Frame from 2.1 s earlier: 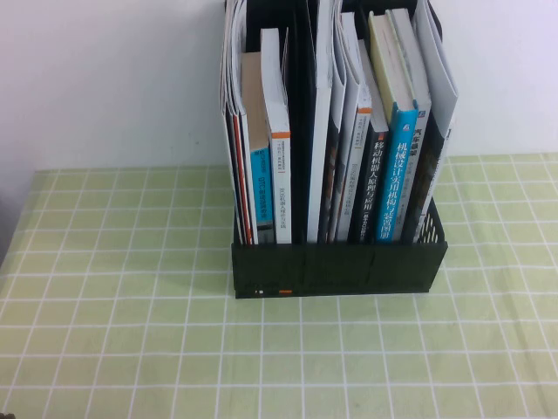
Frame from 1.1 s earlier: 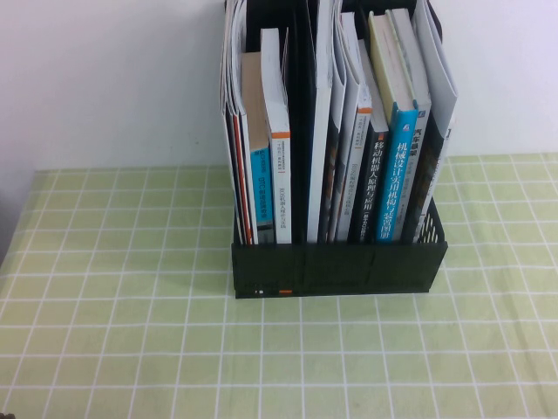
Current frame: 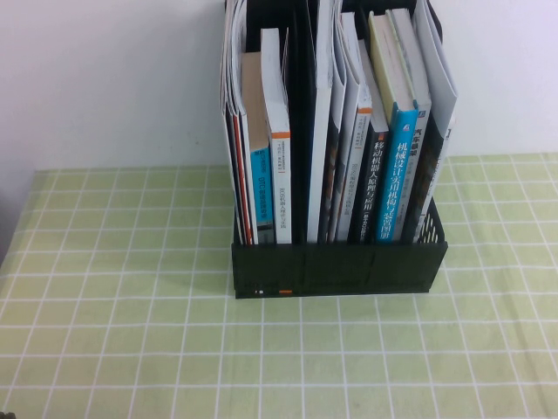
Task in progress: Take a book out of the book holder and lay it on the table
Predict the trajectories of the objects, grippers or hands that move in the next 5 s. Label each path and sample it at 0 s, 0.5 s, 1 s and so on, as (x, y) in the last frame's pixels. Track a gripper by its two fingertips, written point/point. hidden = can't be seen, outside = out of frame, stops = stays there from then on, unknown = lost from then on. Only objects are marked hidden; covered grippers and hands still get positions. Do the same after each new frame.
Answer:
robot's left gripper: outside (2, 394)/(2, 394) outside outside outside outside (128, 141)/(128, 141) (336, 45)/(336, 45) (465, 3)/(465, 3) (463, 49)/(463, 49) (407, 44)/(407, 44)
robot's right gripper: outside outside outside outside outside outside outside outside outside (555, 226)/(556, 226) (502, 150)/(541, 144)

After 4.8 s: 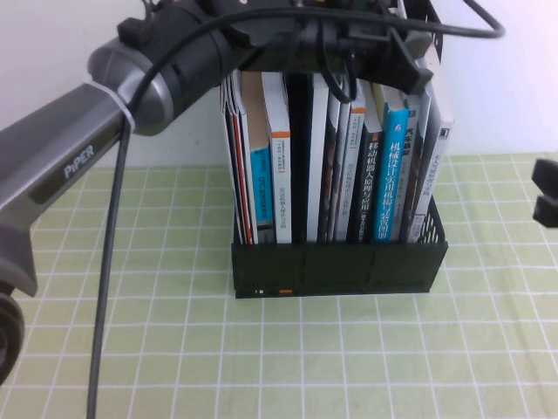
white paperback book: (425, 146) (430, 146) (431, 146) (432, 147) (432, 147) (431, 147) (430, 147) (428, 146) (448, 121) (502, 65) (521, 71)
robot's left gripper: (424, 45)/(424, 45) (406, 45)/(406, 45) (423, 34)/(423, 34) (503, 27)/(504, 27) (484, 56)/(485, 56) (481, 58)/(481, 58) (478, 54)/(478, 55) (476, 51)/(476, 51) outside outside (240, 47)/(240, 47)
robot's right gripper: (538, 170)/outside (444, 153)/(480, 141) (456, 142)/(494, 130) (463, 157)/(501, 144) (470, 152)/(508, 133) (452, 144)/(489, 131) (427, 165)/(460, 158) (410, 152)/(420, 150) (426, 132)/(435, 129) outside outside

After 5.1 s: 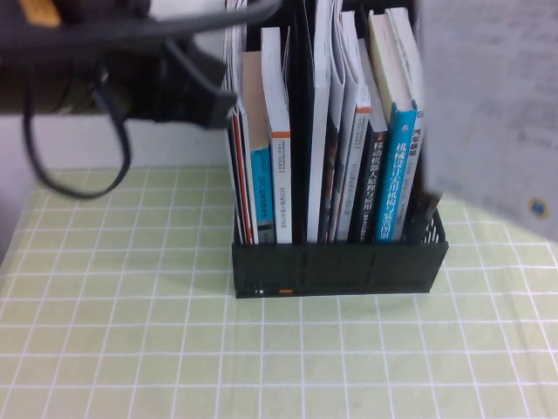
white paperback book: (514, 92) (408, 246) (397, 301) (353, 292) (344, 357) (342, 365) (342, 366) (344, 374) stops
robot's left gripper: (221, 75)/(222, 75) (176, 169)/(176, 169) (119, 212)/(119, 212) (111, 254)/(111, 254) (117, 221)/(117, 221) (117, 221)/(117, 221) (110, 238)/(110, 238) (7, 306)/(7, 306) outside outside outside
robot's right gripper: outside (422, 216)/(427, 200) (374, 293)/(374, 277) (315, 254)/(315, 241) (297, 363)/(297, 351) (296, 405)/(294, 393) outside/(304, 396) outside (402, 384)/(402, 383) outside outside

